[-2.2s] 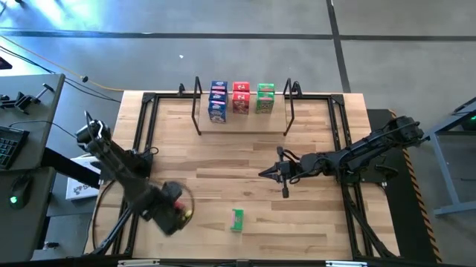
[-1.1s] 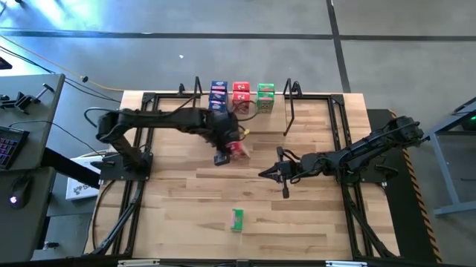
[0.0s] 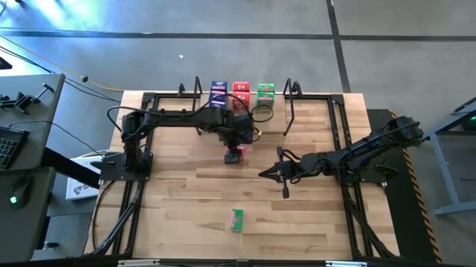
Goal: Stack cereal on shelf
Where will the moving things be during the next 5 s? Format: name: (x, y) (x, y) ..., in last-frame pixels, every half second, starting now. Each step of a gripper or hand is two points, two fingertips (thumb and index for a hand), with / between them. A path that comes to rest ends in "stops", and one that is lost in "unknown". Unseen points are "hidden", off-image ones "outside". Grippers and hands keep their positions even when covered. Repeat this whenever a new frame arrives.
red cereal box: (237, 154) (236, 155) (236, 155) (236, 155) (236, 155) (236, 155) (235, 155) (235, 150) (235, 128) (237, 120) (239, 115)
robot's left gripper: (240, 144)/(240, 155) (237, 145)/(235, 157) (229, 147)/(229, 157) (225, 146)/(225, 152) (211, 136)/(211, 138) stops
robot's right gripper: (259, 175)/(259, 175) (259, 176)/(259, 176) (259, 176)/(259, 176) (257, 166)/(257, 163) (241, 164)/(244, 152) (235, 157)/(239, 144) (236, 157)/(240, 147) (237, 157)/(239, 150) (236, 132)/(237, 125) (241, 117)/(242, 110) (241, 117)/(243, 109)

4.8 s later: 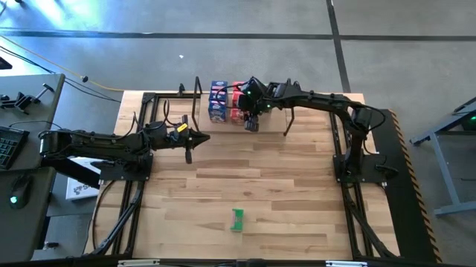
green cereal box: (237, 220) (237, 220) (237, 220) (237, 220) (237, 220) (237, 220) (236, 214) (232, 202) (229, 197) stops
robot's right gripper: (241, 118)/(242, 111) (241, 116)/(243, 106) (241, 116)/(242, 105) (255, 132)/(256, 125) (249, 195)/(249, 194) (247, 229)/(247, 229) (237, 236)/(237, 235) (241, 203)/(241, 203) (247, 187)/(247, 187) (230, 196)/(231, 181) (226, 202)/(226, 187)

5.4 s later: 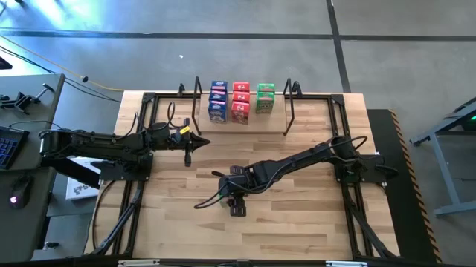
green cereal box: (228, 197) (233, 188) (257, 138) (263, 119) (263, 118) (263, 119) (263, 119) (263, 119) (263, 118) (264, 115) (264, 113)
robot's right gripper: (228, 202)/(228, 191) (230, 199)/(230, 189) (258, 142)/(258, 133) (262, 121)/(263, 113) (260, 118)/(262, 109) (260, 114)/(263, 104) (260, 119)/(263, 109) (258, 136)/(258, 136) (260, 128)/(260, 128) (256, 125)/(256, 125) (257, 124)/(257, 124)

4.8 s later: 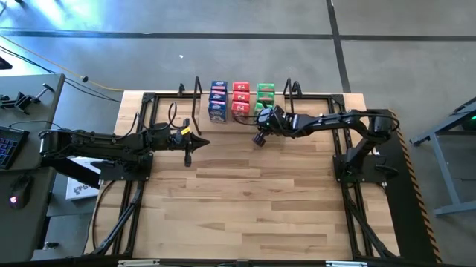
robot's left gripper: (210, 142)/(210, 143) (210, 143)/(210, 143) (210, 143)/(210, 143) (209, 145)/(209, 145) (200, 147)/(200, 147) (196, 148)/(196, 148) (198, 143)/(198, 143) (195, 147)/(195, 147) (187, 144)/(187, 144) stops
robot's right gripper: (256, 124)/(256, 124) (259, 123)/(259, 123) (260, 121)/(260, 121) (257, 123)/(257, 123) (257, 150)/(257, 150) (283, 149)/(283, 149) (299, 143)/(299, 143) (301, 142)/(301, 142) (302, 139)/(302, 139) stops

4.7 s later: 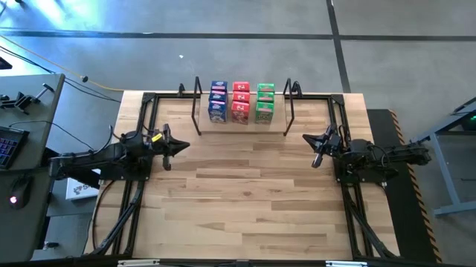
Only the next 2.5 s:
gloved hand: outside outside outside (4, 187)/(18, 186) (7, 185)/(21, 182) (10, 183)/(24, 177)

